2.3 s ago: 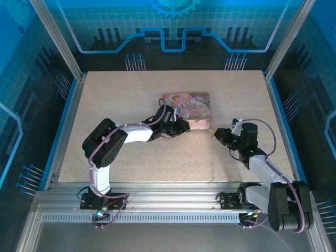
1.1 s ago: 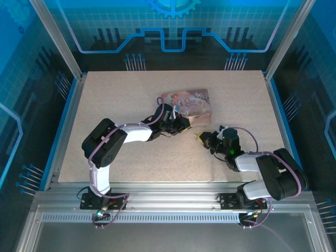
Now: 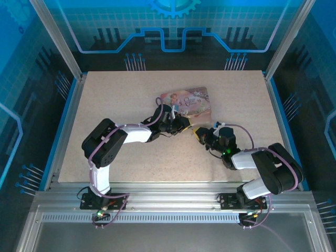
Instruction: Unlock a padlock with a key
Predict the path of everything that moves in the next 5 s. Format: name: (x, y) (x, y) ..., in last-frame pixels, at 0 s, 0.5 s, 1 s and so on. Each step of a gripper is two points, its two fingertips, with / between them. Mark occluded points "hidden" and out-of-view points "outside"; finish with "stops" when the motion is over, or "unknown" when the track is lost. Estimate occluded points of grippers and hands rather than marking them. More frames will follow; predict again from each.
pink illustrated box: (186, 108) (186, 107) (185, 106) (185, 105) (184, 104) (184, 104) (185, 107) (184, 112) stops
small metal key: (192, 131) (192, 130) (191, 129) (190, 128) (189, 126) (189, 126) (189, 129) (186, 134) stops
robot's left gripper: (190, 121)/(191, 121) (190, 121)/(191, 120) (190, 119)/(191, 118) (189, 118)/(190, 117) (189, 118)/(189, 117) (188, 118)/(189, 117) (188, 122)/(189, 121) (184, 127)/(186, 126) stops
robot's right gripper: (195, 129)/(195, 129) (195, 129)/(195, 129) (195, 127)/(195, 127) (193, 126)/(193, 126) (191, 124)/(191, 124) (190, 124)/(190, 124) (194, 125)/(194, 128) (205, 130)/(206, 134) (202, 135)/(204, 137) (192, 140)/(195, 141) (186, 137)/(189, 137)

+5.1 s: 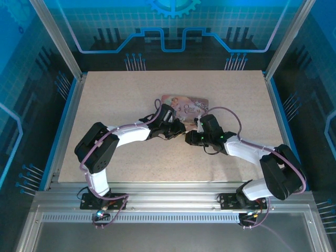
robot's right gripper: (185, 136)/(187, 137) (184, 135)/(187, 135) (183, 133)/(188, 134) (182, 133)/(187, 133) (183, 132)/(187, 132) (184, 132)/(184, 132) (181, 133)/(186, 132) (182, 132)/(186, 131) (181, 132)/(189, 130) (180, 132)/(186, 130) (181, 131)/(185, 130)

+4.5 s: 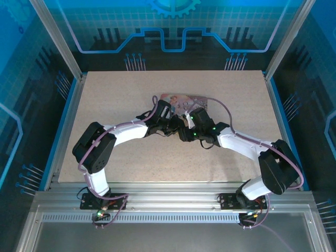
robot's left gripper: (183, 125)/(185, 124) (183, 124)/(184, 124) (182, 125)/(183, 124) (177, 132)/(183, 129) (170, 132)/(175, 129) (164, 134)/(172, 129) (158, 138)/(171, 132) (155, 141)/(168, 134) (155, 141)/(168, 136) stops
robot's right gripper: (180, 132)/(187, 130) (181, 131)/(185, 130) (182, 131)/(183, 131) (181, 138)/(181, 138) (182, 138)/(182, 138) (184, 137)/(184, 136) (184, 137)/(185, 136) (187, 137)/(187, 137) stops

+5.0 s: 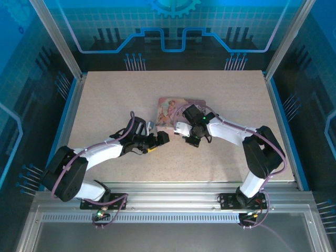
robot's left gripper: (155, 143)/(168, 138) (155, 144)/(168, 139) (155, 144)/(168, 139) (155, 144)/(169, 139) (155, 144)/(169, 139) (153, 146)/(166, 141) (148, 144)/(162, 140) (149, 141)/(163, 137) stops
robot's right gripper: (188, 139)/(188, 138) (188, 137)/(188, 137) (188, 137)/(188, 136) (187, 136)/(187, 135) (186, 135)/(186, 135) (181, 138)/(181, 137) (183, 131)/(183, 130) (208, 120)/(208, 120) (224, 126)/(225, 125) (227, 128)/(227, 128) (225, 128)/(229, 127)

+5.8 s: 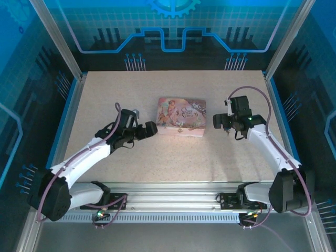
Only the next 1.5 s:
robot's left gripper: (136, 130)/(152, 126) (101, 114)/(121, 110) (102, 119)/(121, 117) (102, 117)/(121, 115)
robot's right gripper: (218, 118)/(237, 118) (226, 114)/(246, 115) (227, 114)/(246, 115) (222, 117)/(240, 118)

